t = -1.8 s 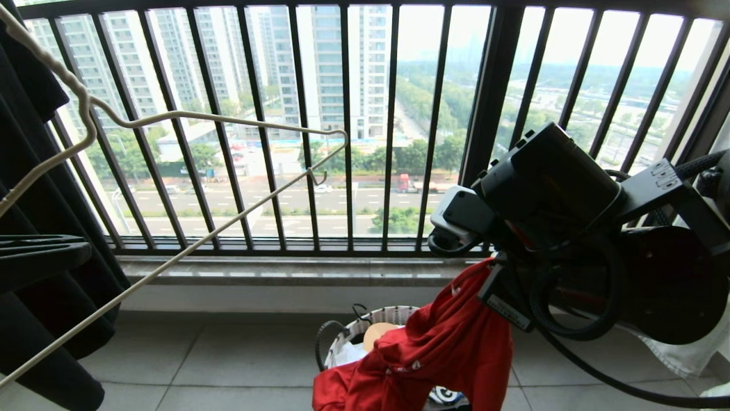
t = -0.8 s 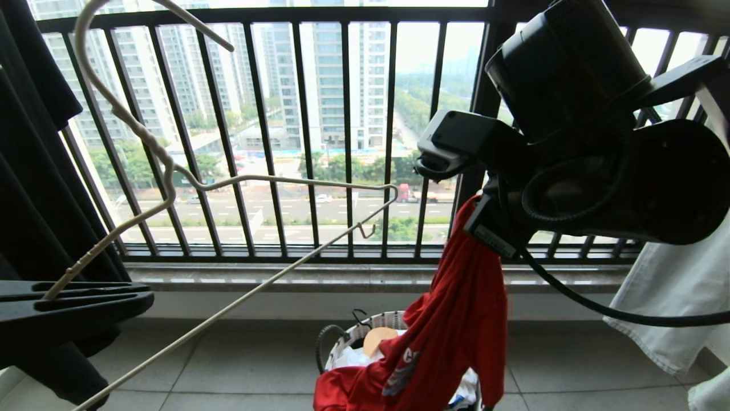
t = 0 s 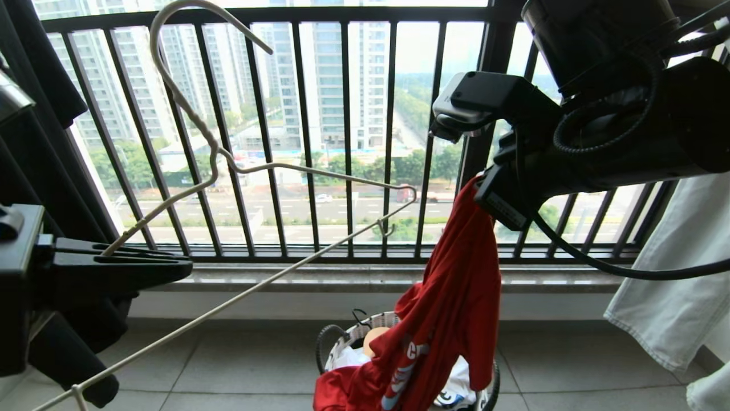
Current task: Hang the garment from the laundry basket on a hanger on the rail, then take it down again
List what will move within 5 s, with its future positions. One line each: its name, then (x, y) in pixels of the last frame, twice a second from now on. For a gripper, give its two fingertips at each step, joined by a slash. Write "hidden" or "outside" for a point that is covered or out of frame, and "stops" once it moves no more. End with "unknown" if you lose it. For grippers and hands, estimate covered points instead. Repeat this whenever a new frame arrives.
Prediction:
white wire hanger: (205, 200) (214, 216) (212, 218) (209, 215) (222, 223) (224, 227) (221, 228) (219, 228) (222, 228) (226, 227) (233, 227)
red printed T-shirt: (439, 316) (439, 318) (434, 320) (422, 318) (420, 317) (416, 320) (417, 322) (418, 322) (415, 321) (411, 319) (408, 315)
robot's left gripper: (187, 258)/(189, 261) (203, 229)/(205, 231) (193, 249)/(192, 252) (194, 249)/(194, 252) (199, 258)/(198, 261) (206, 263)/(205, 266) (198, 263)/(198, 266) (196, 262)/(196, 265) (197, 263)/(197, 266) (200, 261)/(200, 264) (211, 257)/(210, 259)
robot's right gripper: (480, 182)/(481, 180) (483, 185)/(484, 184) (468, 190)/(469, 189) (447, 188)/(448, 187) (446, 186)/(447, 185) (437, 189)/(438, 188) (441, 194)/(442, 193) (443, 199)/(444, 197) (429, 198)/(430, 197) (427, 193)/(428, 191) (423, 185)/(424, 183)

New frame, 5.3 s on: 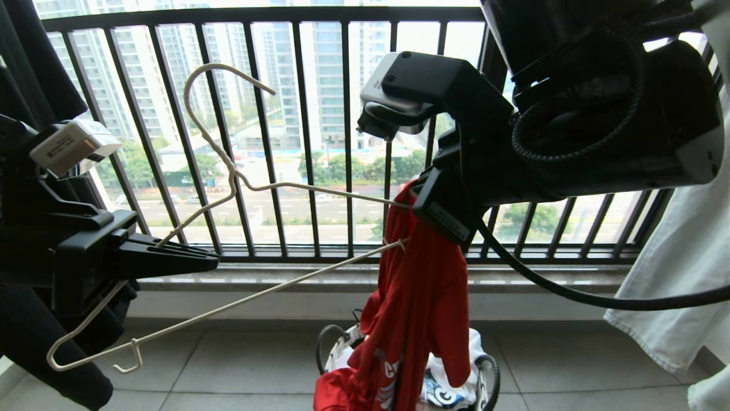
white wire hanger: (237, 227) (251, 237) (271, 250) (290, 263) (284, 255) (281, 236) (289, 229) (300, 220) (305, 220) (306, 224) (302, 215)
red printed T-shirt: (406, 312) (403, 305) (389, 299) (373, 290) (366, 285) (365, 282) stops
robot's left gripper: (215, 256)/(215, 258) (226, 262)/(226, 265) (250, 278)/(249, 281) (265, 285)/(265, 288) (261, 279)/(261, 281) (258, 259)/(258, 261) (266, 254)/(266, 256) (276, 233)/(277, 234) (282, 240)/(283, 241) stops
robot's right gripper: (415, 185)/(416, 183) (392, 173)/(393, 171) (367, 163)/(368, 162) (333, 156)/(334, 155) (323, 139)/(324, 138) (328, 152)/(330, 151) (314, 162)/(315, 161) (305, 162)/(306, 161) (289, 180)/(290, 179) (279, 175)/(281, 173) (254, 198)/(295, 150)

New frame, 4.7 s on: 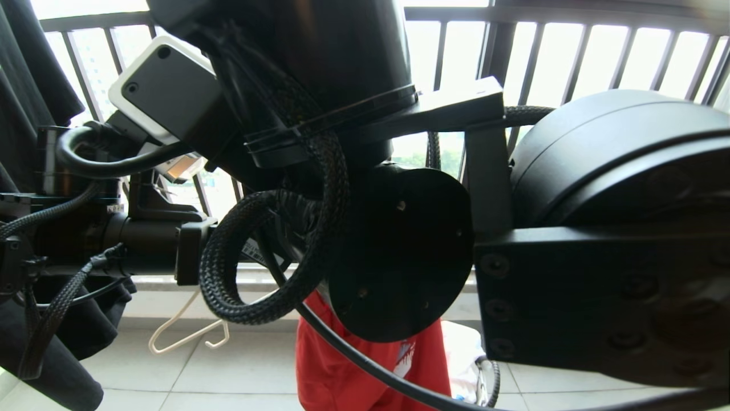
white wire hanger: (306, 224) (298, 208) (290, 191) (273, 173) (253, 152) (239, 136) (234, 130) (230, 128) (235, 126) stops
red printed T-shirt: (372, 281) (368, 280) (363, 276) (356, 257) (343, 240) (339, 230) (336, 225) (334, 221) (336, 221) stops
robot's left gripper: (286, 244)/(286, 245) (285, 233)/(285, 234) (270, 217)/(271, 217) (255, 200)/(255, 200) (237, 179)/(236, 178) (227, 166)/(226, 165) (222, 154)/(221, 152) (220, 153)/(218, 151) (225, 147)/(224, 146) (233, 151)/(233, 149) (234, 150)/(234, 149)
robot's right gripper: (264, 188)/(285, 162) (254, 203)/(306, 142) (337, 220)/(376, 166) (429, 168)/(431, 166) (394, 162)/(398, 159) (325, 221)/(373, 188) (302, 203)/(367, 169) (345, 175)/(348, 173) (336, 171)/(337, 170) (270, 202)/(272, 201) (238, 212)/(240, 210)

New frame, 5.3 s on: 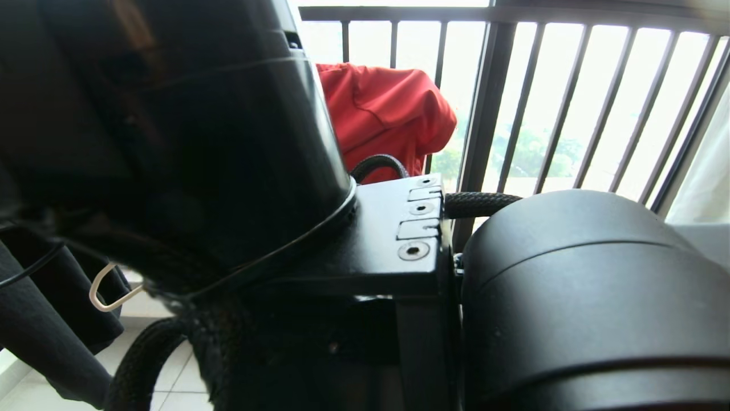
white wire hanger: (238, 126) (238, 127) (237, 128) hidden (245, 140) (246, 160) (244, 178) (243, 186) (241, 192) (237, 200) (236, 201)
red printed T-shirt: (336, 223) (323, 223) (314, 223) hidden (333, 229) (348, 246) (363, 255) (367, 260) (371, 264) (376, 268) (369, 271)
robot's left gripper: (234, 150)/(235, 149) (235, 150)/(236, 149) (231, 145)/(231, 144) (228, 143)/(228, 141) (230, 152)/(229, 150) (224, 176)/(221, 174) (205, 206)/(198, 204) (211, 215)/(205, 214) (191, 225)/(183, 224) (194, 240)/(186, 240) (193, 245)/(184, 246)
robot's right gripper: (223, 220)/(225, 219) (208, 230)/(210, 229) (191, 254)/(244, 215) (277, 248)/(342, 194) (428, 166)/(429, 165) (467, 129)/(469, 127) (441, 116)/(443, 115) (407, 155)/(433, 103) (370, 178)/(408, 102) (340, 221)/(378, 136) (325, 239)/(358, 160)

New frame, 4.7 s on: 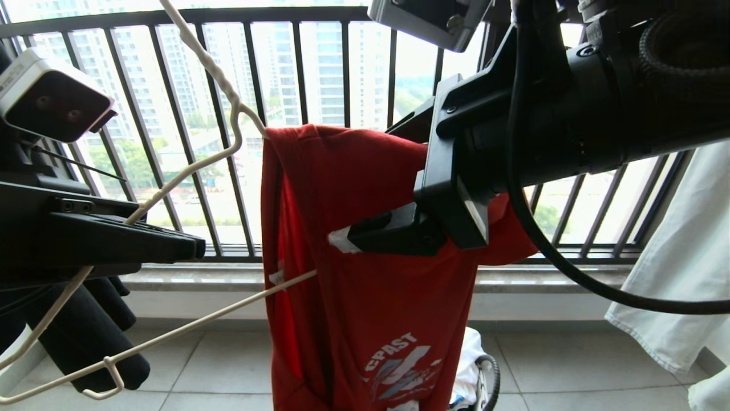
white wire hanger: (237, 200) (235, 203) (239, 212) (235, 211) (251, 190) (278, 160) (317, 143) (362, 95) (366, 74) (358, 69) (340, 69)
red printed T-shirt: (376, 268) (367, 272) (385, 278) (388, 278) (400, 268) (410, 257) (416, 251) (413, 228) (417, 216) (415, 213) (407, 217)
robot's left gripper: (195, 240)/(186, 240) (193, 247)/(184, 248) (192, 245)/(182, 246) (202, 241)/(177, 244) (214, 224)/(135, 234) (169, 157)/(76, 140) (115, 76)/(74, 21) (113, 68)/(82, 29) (196, 106)/(196, 104) (276, 179)/(278, 178) (298, 213)/(319, 209)
robot's right gripper: (331, 234)/(369, 146) (329, 226)/(353, 168) (336, 197)/(340, 188) (340, 190)/(344, 181) (350, 180)/(354, 172) (373, 167)/(376, 162) (379, 157)/(382, 153) (401, 115)/(404, 113) (403, 99)/(407, 97) (399, 95)/(403, 93) (385, 100)/(389, 97)

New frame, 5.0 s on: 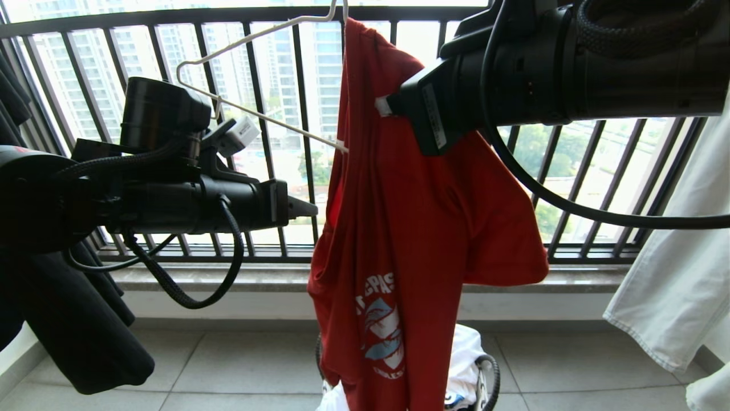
white wire hanger: (340, 69) (344, 68) (349, 63) (339, 53) (336, 51) (337, 50) (343, 45) (356, 41) (374, 63) (379, 71) (383, 100)
red printed T-shirt: (407, 217) (407, 219) (411, 213) (406, 211) (404, 211) (403, 211) (404, 208) (405, 205) (402, 217) (397, 220) (392, 232)
robot's left gripper: (298, 213)/(319, 209) (297, 223)/(336, 218) (282, 218)/(332, 215) (283, 216)/(336, 214) (286, 214)/(339, 214) (266, 207)/(323, 212) (272, 206)/(311, 209) (275, 201)/(278, 201) (243, 168)/(246, 168) (225, 159)/(227, 159) (220, 160)/(222, 159)
robot's right gripper: (385, 100)/(389, 97) (388, 100)/(392, 97) (392, 94)/(396, 92) (386, 89)/(391, 86) (382, 83)/(387, 80) (386, 83)/(391, 80) (391, 81)/(395, 78) (411, 75)/(416, 73) (423, 95)/(427, 92) (429, 106)/(433, 104) (431, 132)/(434, 129)

